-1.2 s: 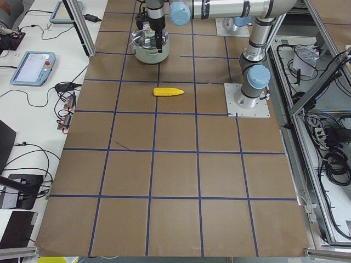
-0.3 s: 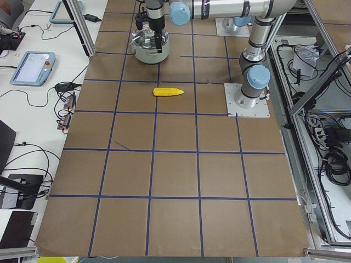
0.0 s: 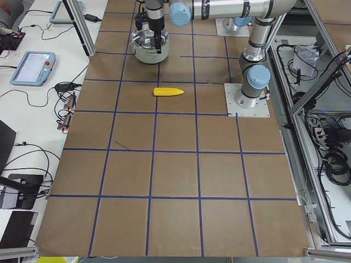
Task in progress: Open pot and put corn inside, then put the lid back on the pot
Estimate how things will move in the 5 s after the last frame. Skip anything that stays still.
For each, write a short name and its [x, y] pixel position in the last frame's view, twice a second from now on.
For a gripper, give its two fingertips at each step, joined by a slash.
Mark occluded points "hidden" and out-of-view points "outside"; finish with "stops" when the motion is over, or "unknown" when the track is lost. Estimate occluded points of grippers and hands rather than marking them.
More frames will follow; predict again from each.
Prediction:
robot's left gripper: [160, 54]/[159, 43] [158, 53]/[158, 43] [158, 53]/[157, 43] [159, 56]/[160, 45] [159, 68]/[160, 56] [156, 81]/[156, 70] [160, 88]/[160, 77] [164, 91]/[162, 80] [163, 94]/[161, 83] [164, 96]/[162, 86] [163, 99]/[162, 89]
robot's right gripper: outside [158, 5]/outside [151, 23]/[153, 14] [148, 36]/[151, 28] [149, 37]/[151, 29] [151, 37]/[153, 29] [151, 36]/[153, 31] [149, 30]/[150, 25] [149, 8]/[149, 4] outside outside

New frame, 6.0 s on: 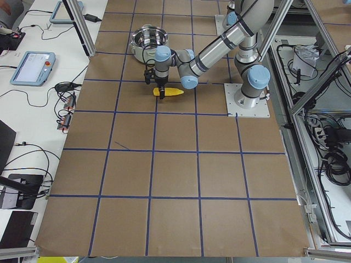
yellow corn cob: [168, 92] [168, 92] [165, 89] [161, 61] [158, 38] [155, 32] [152, 34] [149, 35] [147, 37] [148, 40] [149, 44]
robot's left gripper: [161, 99]/[160, 88] [161, 98]/[160, 90] [157, 93]/[157, 90] [152, 66]/[151, 63] [151, 41]/[150, 38] [147, 35]/[147, 33] [144, 37]/[144, 35] [139, 40]/[139, 38] [140, 41]/[139, 34] [139, 43]/[138, 33] [133, 47]/[134, 37]

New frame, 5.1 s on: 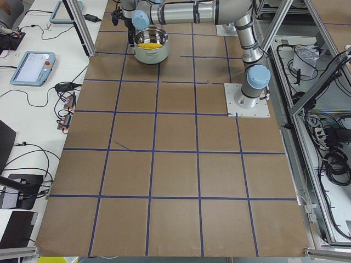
glass pot lid: hidden hidden [150, 27] [150, 30] [150, 35] stops
robot's left gripper: [133, 48]/[135, 38] [143, 55]/[144, 44] [150, 59]/[150, 47] [155, 60]/[154, 48] [158, 58]/[158, 47] [158, 58]/[158, 47] [158, 59]/[158, 48] stops
robot's right gripper: outside [152, 9]/[154, 5] [151, 24]/[152, 20] [149, 32]/[150, 27] [151, 36]/[152, 31] [151, 36]/[152, 32] [151, 35]/[152, 30] [151, 35]/[152, 31] [151, 36]/[152, 31] [150, 36]/[152, 29] [149, 25]/[151, 16]

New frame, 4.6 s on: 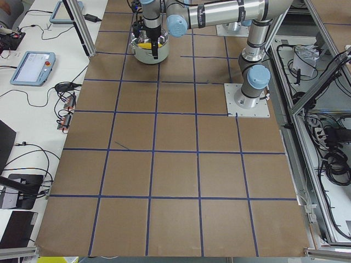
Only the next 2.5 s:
robot's right gripper: [150, 36]/[152, 29] [150, 20]/[151, 11] outside outside stops

